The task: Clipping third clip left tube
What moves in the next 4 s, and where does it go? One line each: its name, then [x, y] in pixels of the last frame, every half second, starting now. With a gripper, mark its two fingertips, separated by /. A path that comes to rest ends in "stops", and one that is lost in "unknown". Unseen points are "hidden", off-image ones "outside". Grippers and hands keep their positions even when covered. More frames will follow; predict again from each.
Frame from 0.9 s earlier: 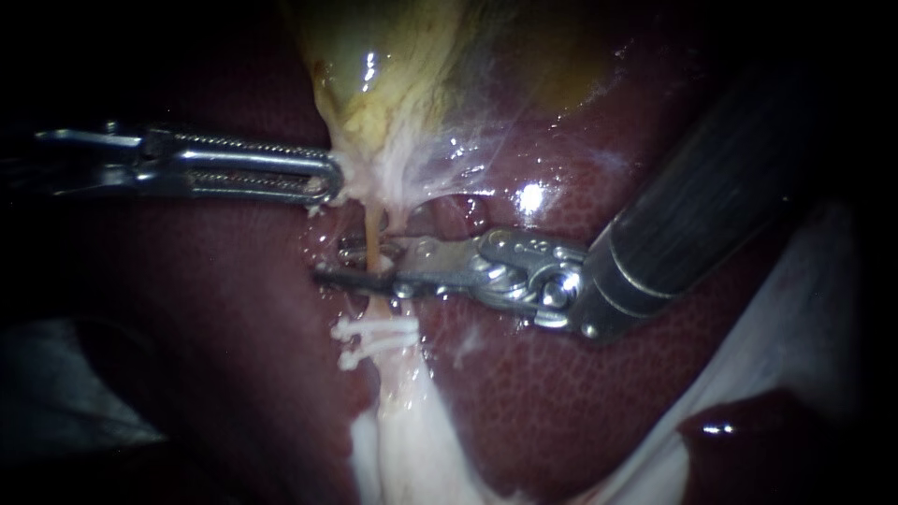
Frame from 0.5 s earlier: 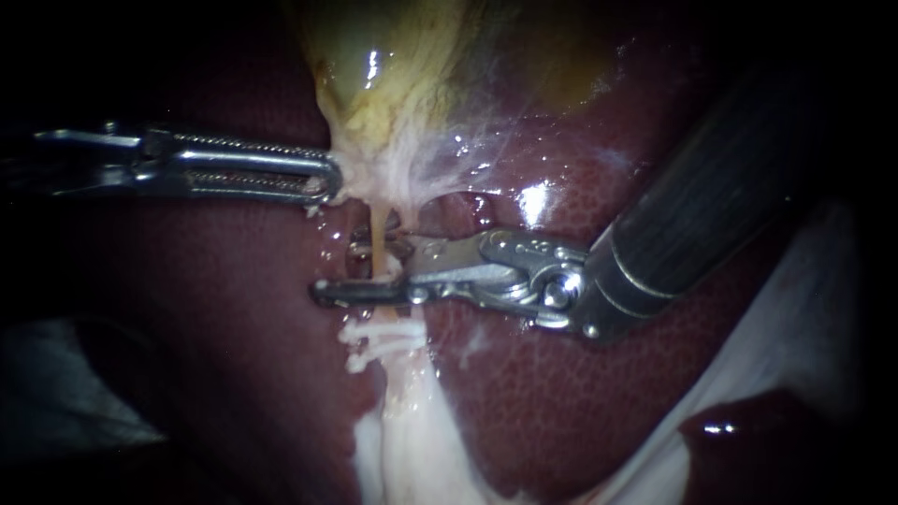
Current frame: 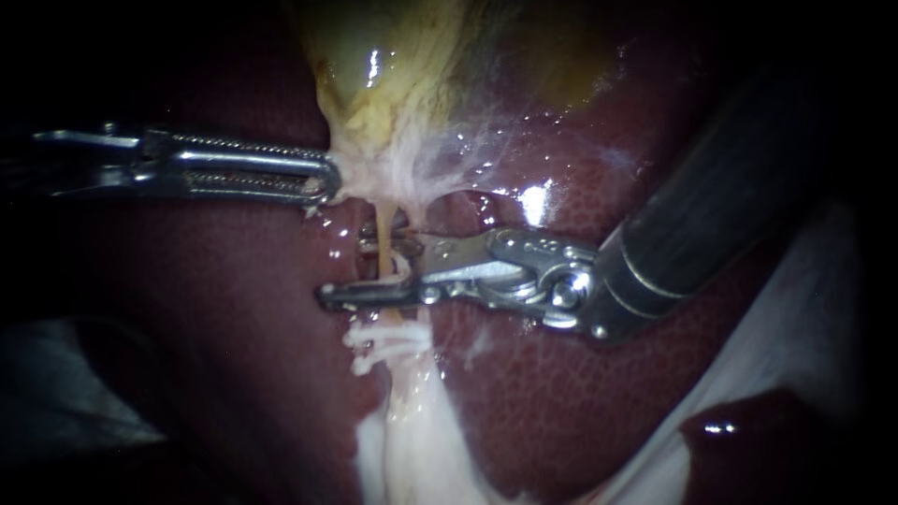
white surgical clip: [382, 269] [392, 273] [407, 271] [415, 273] [406, 289] [398, 289] [393, 286] [388, 287] [383, 289]
right gripper: [319, 296]/[359, 237] [335, 305]/[359, 241] [356, 304]/[363, 244] [367, 307]/[369, 249] [358, 332]/[354, 268] [352, 332]/[338, 270] [348, 321]/[332, 271] [340, 315]/[329, 282] [333, 310]/[326, 292]

